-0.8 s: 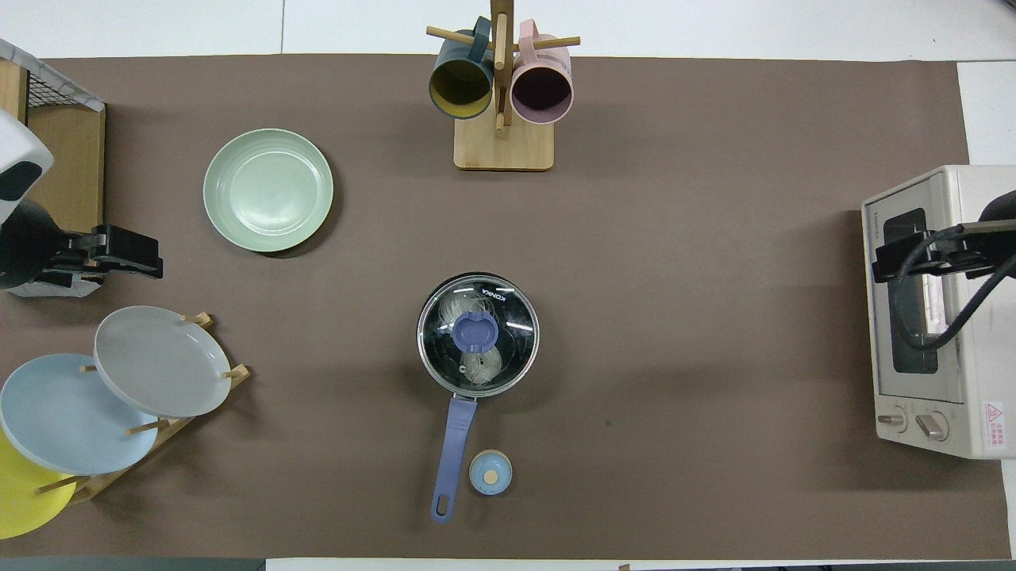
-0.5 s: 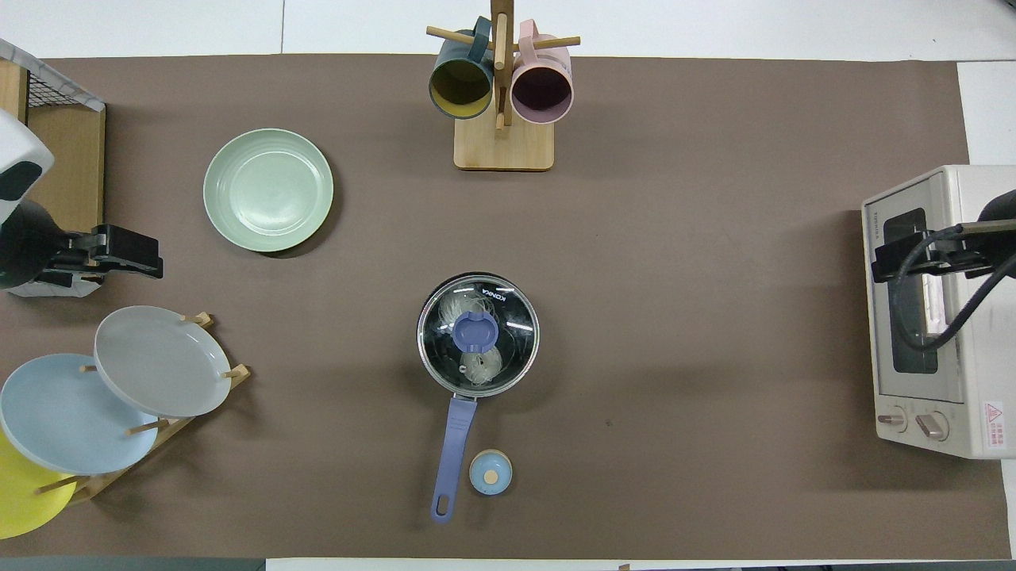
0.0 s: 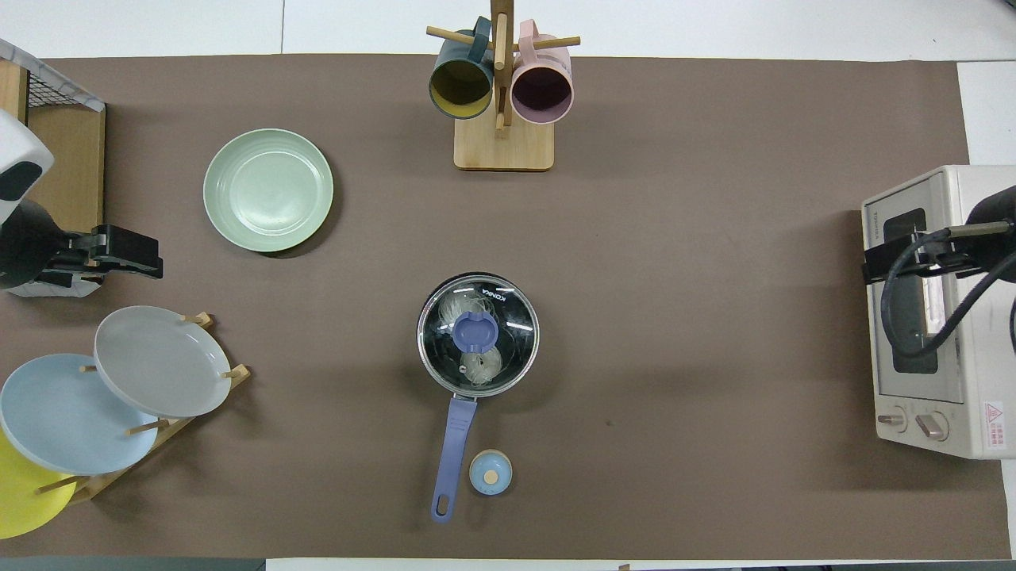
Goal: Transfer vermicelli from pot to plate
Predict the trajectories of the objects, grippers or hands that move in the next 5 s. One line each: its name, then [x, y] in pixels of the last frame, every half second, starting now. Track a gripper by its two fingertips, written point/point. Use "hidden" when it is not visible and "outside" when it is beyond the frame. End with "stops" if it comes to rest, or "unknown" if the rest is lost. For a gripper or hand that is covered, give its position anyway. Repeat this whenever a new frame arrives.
glass lid with blue knob: [478, 333] [478, 333] [478, 333] [478, 333] [478, 333] [478, 333] [478, 333] hidden hidden hidden [645, 234]
robot's left gripper: [151, 266]/[65, 275] [151, 266]/[65, 275] [151, 266]/[65, 275] [151, 266]/[65, 275] [151, 266]/[65, 275] [151, 266]/[65, 275] [151, 266]/[65, 275] [150, 266]/[64, 275] [150, 265]/[63, 274] [150, 262]/[64, 272] [368, 283]/[293, 297]
robot's right gripper: [952, 268]/[867, 273] [816, 269]/[733, 278] [598, 278]/[521, 283] [518, 304]/[449, 310] [513, 312]/[449, 319] [517, 323]/[454, 331] [515, 325]/[452, 332] [511, 326]/[455, 333] [503, 327]/[458, 332] [562, 272]/[516, 281] [687, 213]/[645, 228]

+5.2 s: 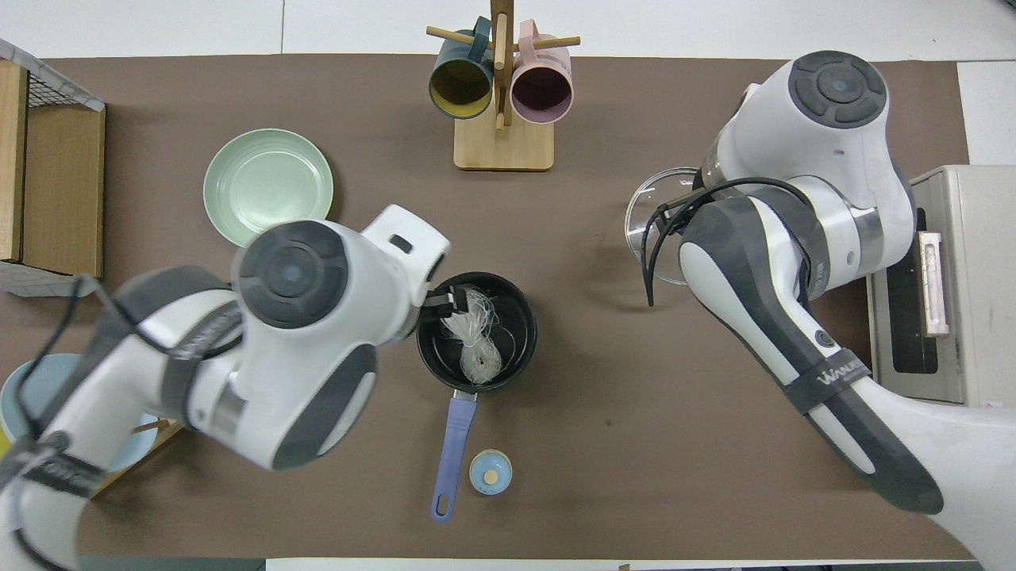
glass lid with blue knob: [683, 227] [714, 233] [718, 250] stops
white vermicelli bundle: [472, 333] [472, 333] [472, 333] [468, 335] [433, 324] [319, 251] [249, 197] [261, 194] [265, 189] stops
robot's left gripper: [458, 311]/[393, 322] [488, 312]/[430, 321] [497, 320]/[444, 326] [477, 321]/[464, 323] [429, 293]/[416, 296] [232, 188]/[220, 192] [247, 175]/[236, 178] [257, 173]/[247, 174] [236, 162]/[177, 170] [136, 223]/[50, 234] [143, 260]/[58, 269]
robot's right gripper: [719, 211]/[678, 226] [749, 224]/[711, 239] [754, 238]/[708, 257] [808, 215]/[747, 239] [879, 239]/[802, 262] [893, 257]/[815, 274] [912, 262]/[832, 277] [917, 266]/[837, 280] [949, 268]/[865, 280] stops

